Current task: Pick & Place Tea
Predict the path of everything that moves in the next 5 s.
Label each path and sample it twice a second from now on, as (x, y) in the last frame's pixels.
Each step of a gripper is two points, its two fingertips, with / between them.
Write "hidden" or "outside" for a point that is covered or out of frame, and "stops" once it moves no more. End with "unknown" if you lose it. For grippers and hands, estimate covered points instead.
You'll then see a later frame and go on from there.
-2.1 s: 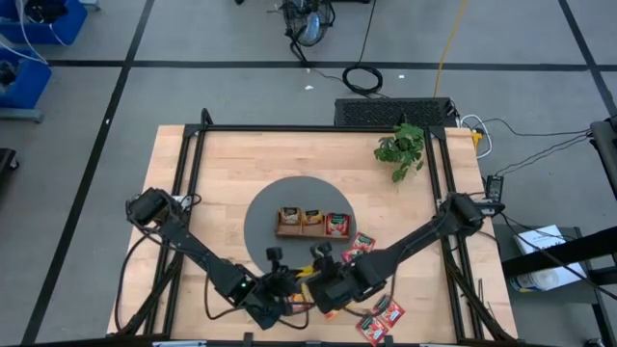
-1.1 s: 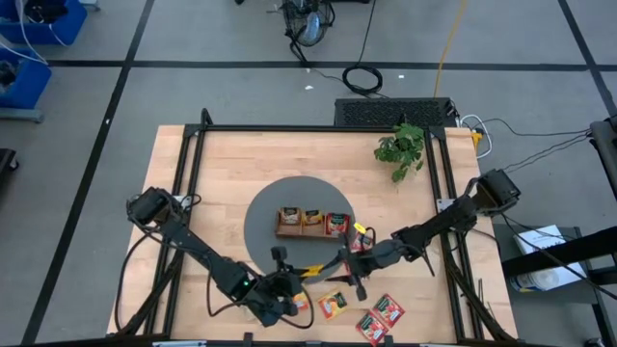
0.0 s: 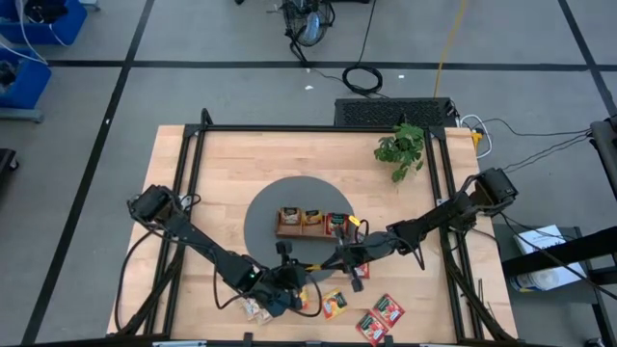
yellow tea packet: (314, 268) (317, 266) hidden hidden hidden hidden hidden hidden hidden hidden (315, 221)
robot's left gripper: (315, 265)/(315, 267) (312, 270)/(313, 274) (300, 272)/(301, 281) (278, 296)/(278, 305) (257, 308)/(258, 318) (252, 302)/(253, 311) (256, 298)/(257, 307) (255, 298)/(256, 307) (255, 299)/(256, 308) stops
robot's right gripper: (319, 268)/(319, 267) (320, 262)/(320, 262) (321, 255)/(321, 255) (322, 226)/(322, 226) (323, 218)/(323, 218) (323, 209)/(323, 209) (323, 211)/(323, 211) (309, 216)/(307, 212) (306, 219)/(305, 212) (291, 232)/(290, 225) (298, 226)/(298, 226)

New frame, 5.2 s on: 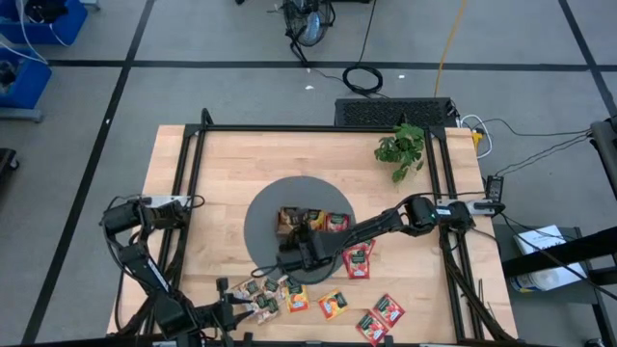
robot's left gripper: (255, 303)/(255, 312) (255, 303)/(255, 312) (256, 303)/(257, 312) (256, 303)/(257, 313) (258, 301)/(258, 311) (278, 299)/(279, 308) (297, 303)/(297, 311) (292, 327)/(292, 327) (291, 327)/(291, 328) (296, 327)/(296, 327) (296, 312)/(296, 313)
robot's right gripper: (298, 226)/(298, 226) (307, 224)/(307, 224) (304, 222)/(304, 222) (309, 219)/(309, 219) (315, 237)/(315, 237) (346, 268)/(346, 268) (347, 269)/(347, 269) (322, 292)/(322, 292) (314, 291)/(314, 291) (312, 287)/(311, 286) (309, 278)/(308, 272)

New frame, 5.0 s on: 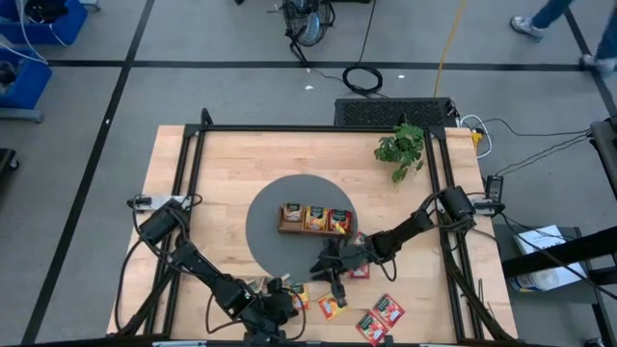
yellow and orange tea packet: (297, 296) (302, 290) (304, 284) (307, 281) (309, 280) (308, 283) (306, 286) stops
robot's left gripper: (296, 312)/(296, 313) (296, 301)/(296, 301) (298, 295)/(298, 295) (303, 295)/(303, 295) (303, 295)/(303, 297) (303, 300)/(303, 306) (302, 305)/(302, 312) (261, 331)/(261, 338) (262, 326)/(263, 332) (276, 308)/(276, 314) (276, 320)/(275, 326)
robot's right gripper: (309, 278)/(308, 272) (313, 283)/(312, 277) (314, 282)/(314, 275) (317, 277)/(317, 270) (313, 277)/(313, 277) (312, 278)/(312, 278) (311, 287)/(308, 276) (307, 295)/(304, 282) stops

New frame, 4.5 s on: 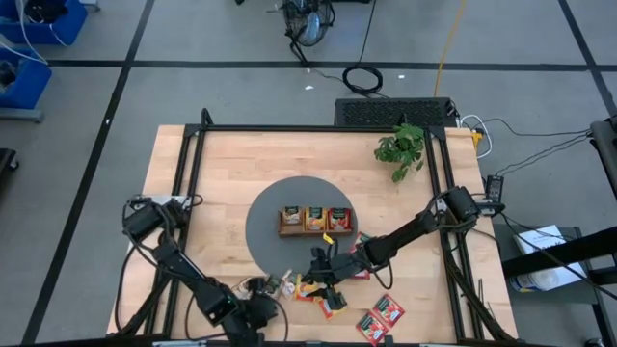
wooden tea organizer: (315, 223) (315, 223) (315, 223) (315, 223) (315, 223) (316, 222) (316, 222) (317, 222) (323, 217) stops
yellow and orange tea packet: (306, 287) (306, 288) (306, 288) (307, 291) (305, 297) (305, 298) (305, 299) (305, 300) (312, 305) stops
beige tea packet: (246, 290) (243, 289) (247, 287) (253, 280) (256, 276) hidden hidden hidden hidden hidden hidden
beige tea packet: (274, 287) (272, 282) (272, 281) (276, 275) (280, 270) (281, 269) (283, 268) (284, 267) (294, 265) stops
beige tea packet: hidden hidden (262, 290) (267, 282) (270, 279) (273, 280) (278, 281) (283, 282) hidden hidden hidden
beige tea packet: hidden hidden (260, 303) (268, 295) (274, 289) (279, 290) (282, 290) (285, 291) (295, 291) stops
beige tea packet: (289, 281) (287, 284) (287, 284) (289, 284) (292, 285) (293, 285) (294, 284) (294, 283) (301, 281) (306, 280) (309, 280)
robot's left gripper: (276, 308)/(276, 314) (276, 320)/(275, 326) (247, 314)/(248, 319) (258, 302)/(260, 308) (271, 289)/(273, 294) (258, 296)/(260, 301) (264, 278)/(267, 283) (273, 265)/(275, 270) (280, 265)/(282, 269) (285, 264)/(287, 269) (286, 264)/(287, 269)
robot's right gripper: (304, 297)/(300, 284) (303, 294)/(300, 281) (303, 295)/(299, 282) (303, 297)/(299, 284) (300, 296)/(297, 283) (302, 295)/(299, 282) (301, 284)/(299, 271) (300, 277)/(298, 265) (301, 268)/(301, 257) (302, 270)/(303, 260) (301, 269)/(301, 266)

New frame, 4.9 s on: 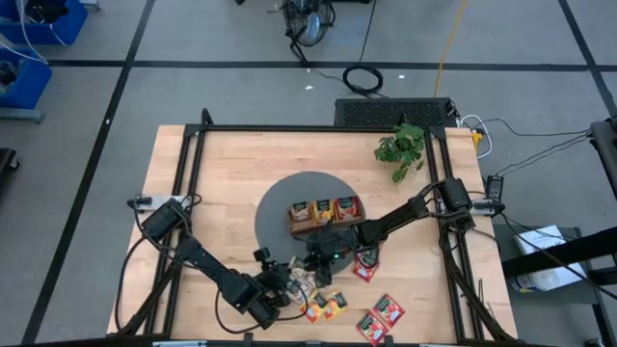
beige tea packet: (299, 265) (299, 266) (299, 267) hidden hidden hidden hidden (300, 212) stops
robot's left gripper: (285, 264)/(287, 269) (286, 264)/(287, 269) (283, 270)/(285, 275) (278, 272)/(280, 277) (277, 270)/(279, 275) (276, 270)/(277, 275) (275, 270)/(277, 275) (274, 268)/(275, 273) (275, 258)/(277, 263) (302, 245)/(303, 250) (301, 231)/(302, 236)
robot's right gripper: (302, 269)/(302, 264) (300, 271)/(300, 271) (299, 267)/(299, 267) (305, 232)/(305, 232) (305, 208)/(305, 208) (303, 213)/(303, 213) (303, 209)/(302, 207) (307, 203)/(306, 196) (335, 203)/(335, 202) (354, 189)/(354, 189) (359, 190)/(359, 190)

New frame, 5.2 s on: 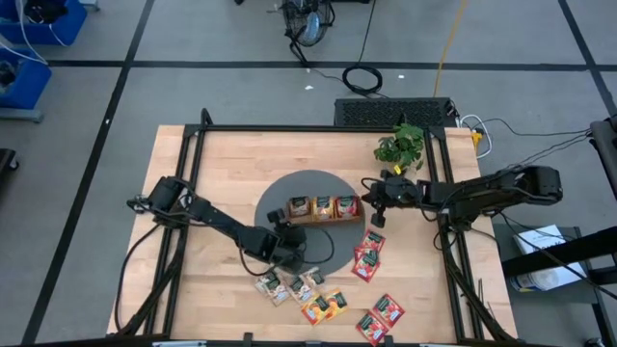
robot's left gripper: (298, 226)/(300, 231) (298, 225)/(299, 229) (298, 253)/(299, 258) (299, 288)/(298, 294) (305, 295)/(304, 301) (333, 285)/(332, 291) (356, 289)/(354, 295) (354, 281)/(352, 286) (359, 279)/(357, 284) (357, 275)/(355, 280) (356, 274)/(355, 279)
robot's right gripper: (358, 197)/(358, 197) (355, 203)/(355, 203) (357, 206)/(357, 206) (363, 248)/(363, 248) (358, 257)/(358, 257) (363, 271)/(363, 271) (367, 251)/(367, 251) (370, 256)/(370, 256) (372, 263)/(372, 261) (374, 259)/(377, 251) (373, 263)/(377, 255)

